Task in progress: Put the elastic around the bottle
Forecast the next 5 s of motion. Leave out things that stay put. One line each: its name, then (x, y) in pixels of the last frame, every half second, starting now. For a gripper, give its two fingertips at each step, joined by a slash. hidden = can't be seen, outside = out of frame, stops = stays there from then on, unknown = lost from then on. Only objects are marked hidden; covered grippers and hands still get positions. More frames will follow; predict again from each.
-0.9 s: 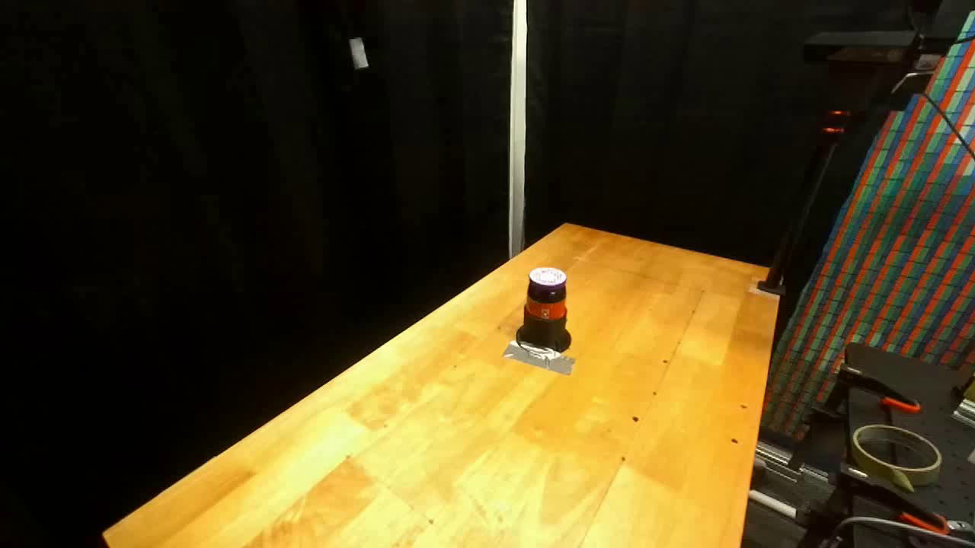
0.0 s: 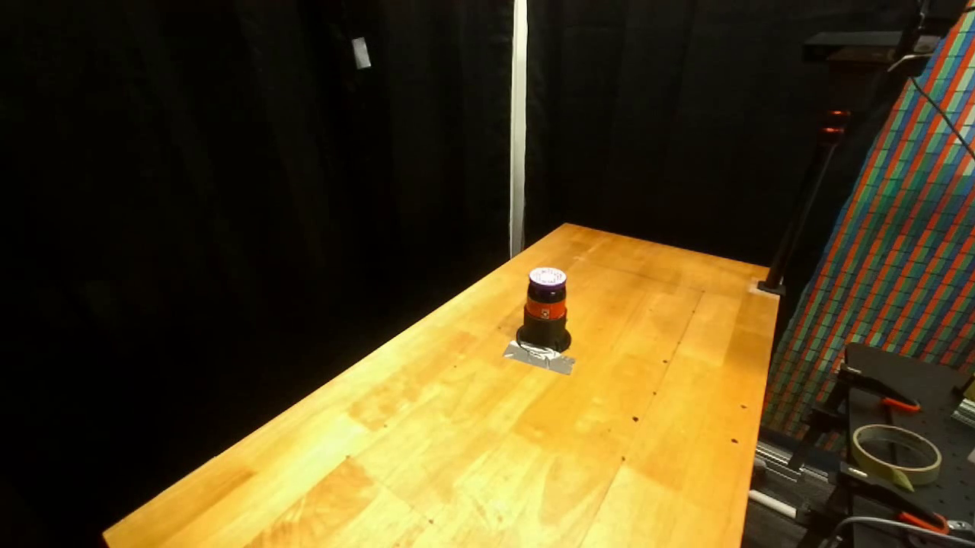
white elastic band: (906, 61) (853, 62) (757, 131) (646, 200) (591, 224) (551, 243) (539, 251) (538, 268) (536, 276) stops
gripper: (891, 90)/(907, 78) (850, 61)/(850, 79) (763, 123)/(758, 159) (645, 197)/(636, 228) (585, 230)/(571, 257) (552, 241)/(536, 265) (547, 250)/(529, 273) (547, 268)/(530, 291) (541, 274)/(523, 298) (540, 275)/(522, 298) (555, 273)/(536, 294)

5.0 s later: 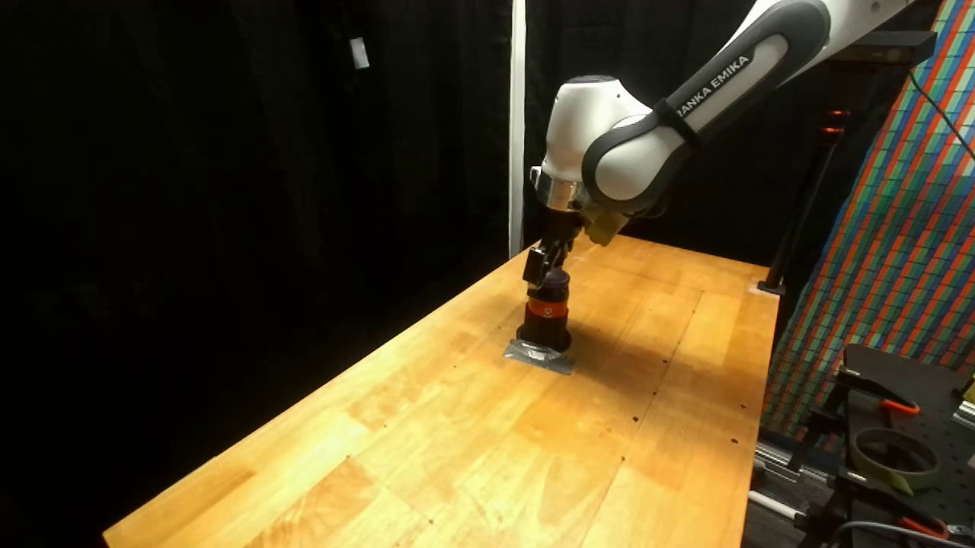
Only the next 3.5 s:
white elastic band: (544, 276) (567, 283) (575, 283) (579, 283) (573, 284) (568, 285) (564, 285) (550, 288)
gripper: (555, 273)/(536, 294) (597, 286)/(582, 306) (614, 290)/(607, 302) (614, 298)/(614, 298) (601, 301)/(601, 302) (590, 290)/(589, 291) (588, 283)/(588, 284) (584, 276)/(584, 277)

